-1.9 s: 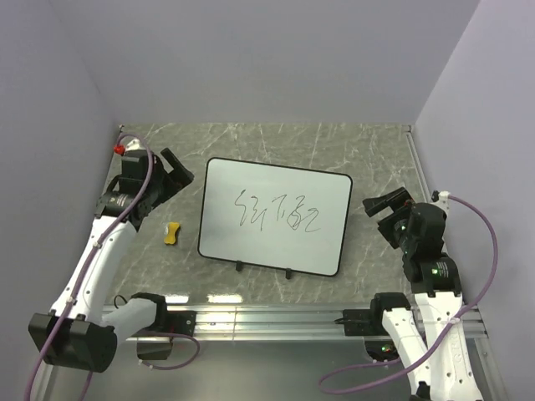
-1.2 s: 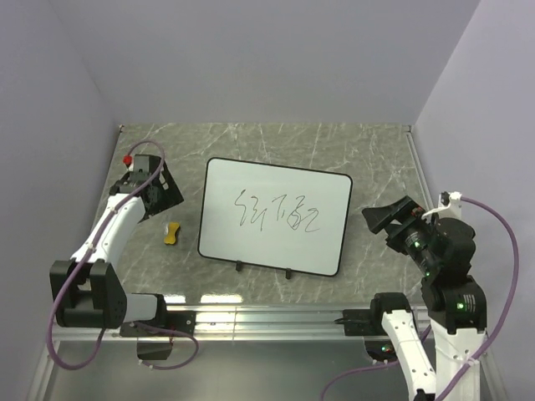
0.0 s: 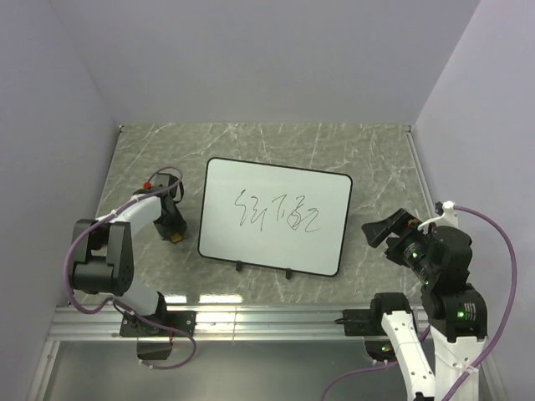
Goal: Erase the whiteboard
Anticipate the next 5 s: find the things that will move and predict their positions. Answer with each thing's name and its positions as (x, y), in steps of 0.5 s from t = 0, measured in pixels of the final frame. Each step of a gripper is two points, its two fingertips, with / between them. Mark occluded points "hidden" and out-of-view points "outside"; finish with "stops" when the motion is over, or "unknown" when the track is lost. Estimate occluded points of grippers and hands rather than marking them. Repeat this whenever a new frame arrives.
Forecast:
black-framed whiteboard: (274, 216) (274, 216) (274, 216) (274, 216) (274, 216) (273, 208) (273, 207) (276, 202) (269, 213) (267, 216) (267, 216)
yellow eraser: (174, 232) (195, 221) (278, 212) (319, 212) (329, 224) (328, 215) (292, 203) (267, 193) (274, 228) (278, 244) (276, 253)
robot's left gripper: (172, 238)/(180, 235) (182, 204)/(183, 203) (267, 202)/(268, 202) (320, 217)/(321, 217) (330, 230)/(331, 230) (332, 220)/(333, 220) (302, 213)/(302, 213) (267, 198)/(268, 198) (275, 241)/(276, 241) (277, 251)/(278, 251) (274, 261)/(275, 260)
robot's right gripper: (365, 224)/(388, 238) (352, 186)/(373, 202) (339, 197)/(356, 212) (337, 203)/(351, 212) (338, 212)/(344, 215) (341, 216)/(341, 216) (341, 219)/(341, 219) (341, 216)/(341, 216) (342, 209)/(342, 209) (331, 201)/(349, 210) (326, 201)/(335, 208)

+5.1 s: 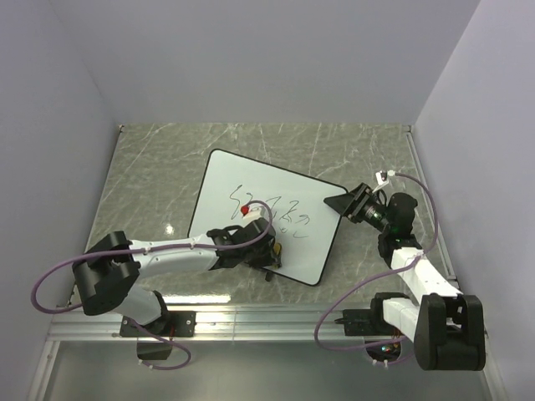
black-framed whiteboard: (267, 216) (265, 216) (266, 216) (267, 216) (267, 216) (267, 216) (268, 212) (270, 206) stops
yellow eraser: (276, 255) (278, 260) (291, 252) (305, 236) (317, 213) (307, 218) (287, 219) (225, 201) (228, 202) (288, 227) (300, 227)
robot's left gripper: (275, 262)/(275, 261) (276, 265)/(277, 265) (290, 254)/(291, 254) (312, 240)/(312, 240) (313, 214)/(313, 214) (306, 221)/(306, 221) (311, 231)/(312, 231) (220, 205)/(221, 205) (226, 201)/(227, 201) (287, 232)/(288, 232) (300, 233)/(301, 233)

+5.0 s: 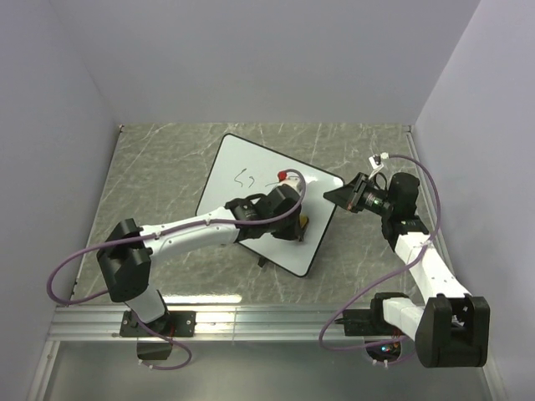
black-framed whiteboard: (268, 202) (268, 201) (273, 194) (273, 194) (273, 194) (275, 190) stops
yellow eraser: (301, 227) (240, 178) (252, 169) (294, 188) (228, 169) (253, 172) (305, 180) (315, 186) (241, 170) (213, 178) (190, 196)
robot's left gripper: (299, 232)/(300, 233) (239, 182)/(240, 182) (253, 168)/(254, 168) (293, 195)/(294, 195) (227, 173)/(228, 173) (257, 177)/(257, 177) (307, 187)/(308, 187) (311, 190)/(312, 190) (238, 173)/(239, 173) (218, 169)/(219, 169) (189, 207)/(190, 206)

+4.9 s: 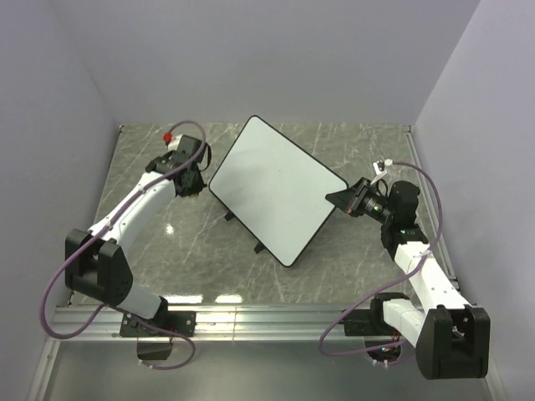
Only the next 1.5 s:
yellow eraser: (192, 189) (182, 221) (185, 234) (201, 241)
robot's left gripper: (193, 190)/(194, 189) (181, 220)/(183, 219) (175, 239)/(186, 228) (175, 245)/(192, 230)
robot's right gripper: (327, 196)/(328, 197) (328, 205)/(328, 205) (324, 210)/(337, 214) (336, 206)/(354, 212)

